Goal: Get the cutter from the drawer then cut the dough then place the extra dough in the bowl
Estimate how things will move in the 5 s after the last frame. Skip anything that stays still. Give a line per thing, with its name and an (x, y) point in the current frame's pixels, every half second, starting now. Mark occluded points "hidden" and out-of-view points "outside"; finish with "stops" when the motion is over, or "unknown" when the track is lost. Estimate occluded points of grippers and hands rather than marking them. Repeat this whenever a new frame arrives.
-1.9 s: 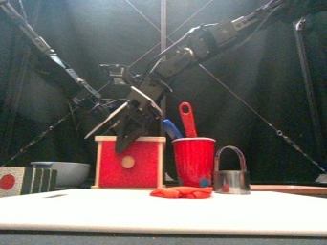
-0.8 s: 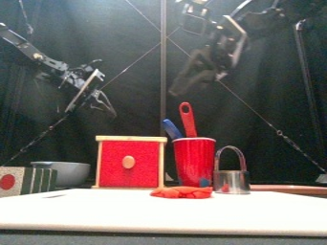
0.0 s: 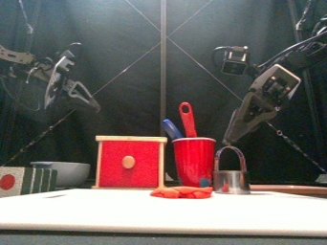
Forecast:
round metal cutter with handle: (231, 173) (230, 173) (199, 143) (185, 142) (183, 155) (183, 159) (184, 164) stops
robot's left gripper: (89, 103) (87, 105) (87, 106) (85, 107) (85, 107) (85, 107) (85, 109) (84, 109) (86, 101) (78, 78) (113, 112)
robot's right gripper: (236, 130) (232, 144) (209, 115) (194, 108) (191, 123) (190, 128) (189, 130) (189, 130) (201, 85) (229, 98) (226, 122)

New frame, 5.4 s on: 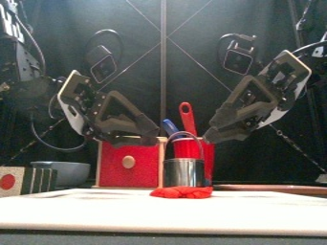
robot's left gripper: (141, 127) (149, 128) (152, 136) (156, 139) (156, 139) (155, 144) (157, 145) (157, 145) (156, 149) (156, 151) (156, 156)
robot's right gripper: (223, 122) (215, 128) (210, 134) (209, 136) (207, 139) (207, 139) (207, 145) (206, 147) (207, 148) (208, 149) (209, 154)

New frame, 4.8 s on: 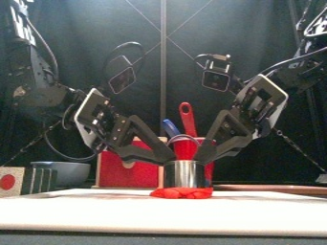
robot's left gripper: (157, 154) (154, 160) (154, 162) (153, 169) (151, 174) (150, 176) (149, 178) (152, 173) (149, 149) (146, 151) (146, 162)
robot's right gripper: (209, 152) (210, 156) (215, 159) (216, 162) (218, 165) (218, 166) (218, 167) (217, 161) (210, 154) (203, 137) (199, 136)

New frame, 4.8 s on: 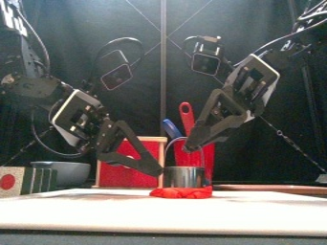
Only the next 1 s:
robot's left gripper: (145, 158) (147, 167) (146, 172)

